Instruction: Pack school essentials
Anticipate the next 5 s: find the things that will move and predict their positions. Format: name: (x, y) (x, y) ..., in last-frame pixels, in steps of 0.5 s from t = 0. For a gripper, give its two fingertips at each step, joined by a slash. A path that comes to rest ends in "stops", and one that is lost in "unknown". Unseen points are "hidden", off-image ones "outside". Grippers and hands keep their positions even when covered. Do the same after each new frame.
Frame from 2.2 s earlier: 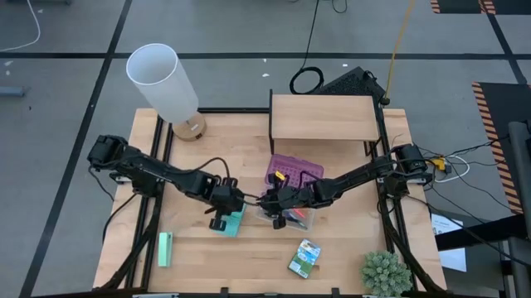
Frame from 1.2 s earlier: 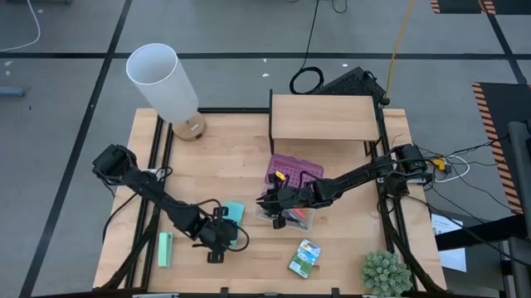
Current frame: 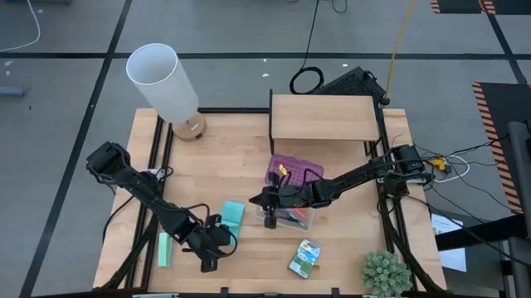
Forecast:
teal packet with patterned label: (230, 223) (230, 223) (230, 223) (230, 223) (229, 231) (228, 238) (231, 238) (227, 239) (228, 239) (231, 242) (238, 237)
robot's left gripper: (227, 244)/(226, 254) (224, 200)/(225, 211) (230, 203)/(229, 213) (227, 210)/(226, 211) (222, 227)/(222, 227) (222, 245)/(222, 245) (224, 245)/(223, 247) (222, 246)/(219, 256) (225, 238)/(224, 246) (224, 238)/(224, 242) (233, 234)/(232, 236)
robot's right gripper: (249, 200)/(249, 200) (245, 199)/(245, 199) (252, 197)/(252, 197) (252, 197)/(252, 197) (250, 197)/(250, 197) (250, 198)/(250, 198) (244, 216)/(244, 212) (247, 224)/(246, 219) (247, 234)/(245, 230) (250, 244)/(247, 237) (251, 239)/(246, 232)

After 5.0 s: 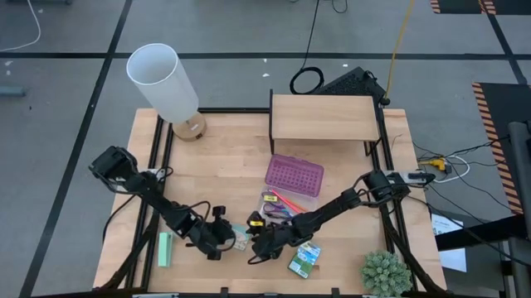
robot's right gripper: (251, 239)/(246, 232) (253, 235)/(247, 230) (256, 231)/(250, 227) (256, 231)/(250, 227) (253, 231)/(247, 228) (252, 231)/(247, 228) (252, 235)/(245, 227) (249, 232)/(242, 224) (249, 229)/(243, 221) (255, 237)/(248, 228) (255, 231)/(248, 223)

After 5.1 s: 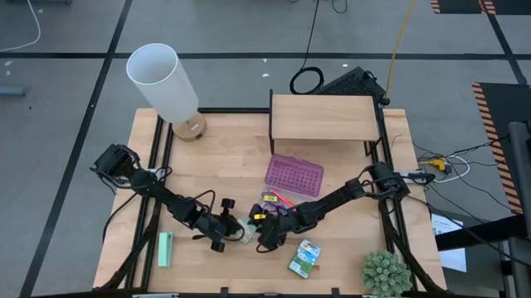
teal packet with patterned label: (245, 229) (244, 229) (244, 229) (245, 229) (245, 228) (245, 228) (243, 225) (242, 217) (249, 206) (259, 194) (269, 183)
robot's left gripper: (239, 226)/(238, 228) (239, 226)/(238, 228) (239, 226)/(238, 228) (238, 224)/(238, 226) (239, 223)/(238, 225) (239, 223)/(239, 225) (237, 217)/(236, 221) (235, 218)/(234, 231) (230, 212)/(233, 225) stops
robot's right gripper: (255, 230)/(248, 222) (252, 227)/(247, 222) (251, 229)/(247, 225) (252, 232)/(247, 228) (251, 231)/(248, 228) (250, 230)/(250, 230) (249, 228)/(249, 228) (246, 217)/(246, 217) (245, 201)/(245, 201) (248, 180)/(248, 180) (273, 177)/(273, 177)

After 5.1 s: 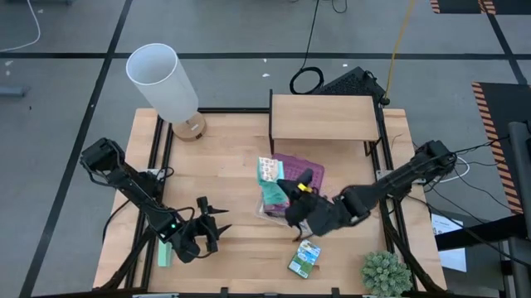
teal packet with patterned label: (271, 180) (283, 189) (290, 203) (295, 201) (298, 205) (300, 209) (301, 212) stops
robot's left gripper: (229, 211)/(232, 225) (231, 208)/(234, 221) (231, 208)/(234, 221) (231, 206)/(235, 219) (232, 204)/(235, 217) (232, 204)/(235, 217) (232, 204)/(235, 217) (233, 203)/(237, 216) (236, 205)/(240, 218) (244, 220)/(245, 234) (257, 229)/(258, 244)
robot's right gripper: (278, 180)/(278, 180) (293, 192)/(293, 192) (297, 203)/(297, 203) (302, 199)/(302, 198) (305, 202)/(305, 202) (306, 211)/(306, 210) (308, 220)/(307, 212) (305, 218)/(305, 205) (294, 207)/(294, 207) (300, 238)/(300, 238) (314, 260)/(314, 257)

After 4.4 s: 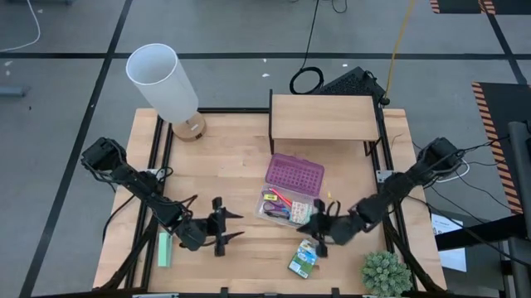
robot's left gripper: (244, 217)/(245, 232) (251, 226)/(252, 241) (270, 232)/(271, 247) (268, 232)/(271, 246) (270, 228)/(273, 242) (295, 258)/(295, 267) (299, 258)/(299, 261) (296, 255)/(296, 257) (294, 254)/(294, 256) stops
robot's right gripper: (296, 229)/(296, 229) (314, 258)/(314, 257) (313, 268)/(304, 252) (315, 269)/(299, 249) (315, 266)/(299, 248) (318, 269)/(307, 248) (322, 275)/(313, 252) (323, 272)/(313, 250) (321, 264)/(313, 243) (321, 265)/(312, 244) (317, 263)/(307, 244)

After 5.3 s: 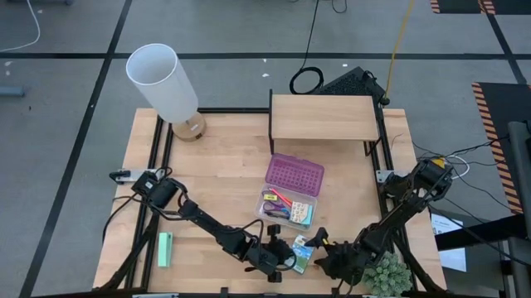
green and blue carton: (300, 254) (299, 254) (298, 253) (297, 252) (296, 252) (295, 252) (294, 252) (293, 243) (291, 227) (293, 206) (296, 189)
robot's left gripper: (290, 252)/(290, 254) (289, 252)/(289, 254) (288, 252)/(288, 254) (288, 251)/(288, 253) (288, 251)/(288, 253) (288, 252)/(288, 254) (290, 253)/(291, 255) (278, 241)/(279, 243) (265, 233)/(266, 236) (245, 211)/(246, 213) (253, 241)/(253, 243)
robot's right gripper: (314, 261)/(305, 245) (313, 253)/(303, 243) (310, 251)/(300, 245) (305, 251)/(298, 249) (304, 251)/(300, 249) (303, 250)/(301, 249) (303, 250)/(301, 249) (301, 252)/(299, 251) (299, 239)/(299, 236) (305, 202)/(307, 194) (304, 201)/(305, 195)

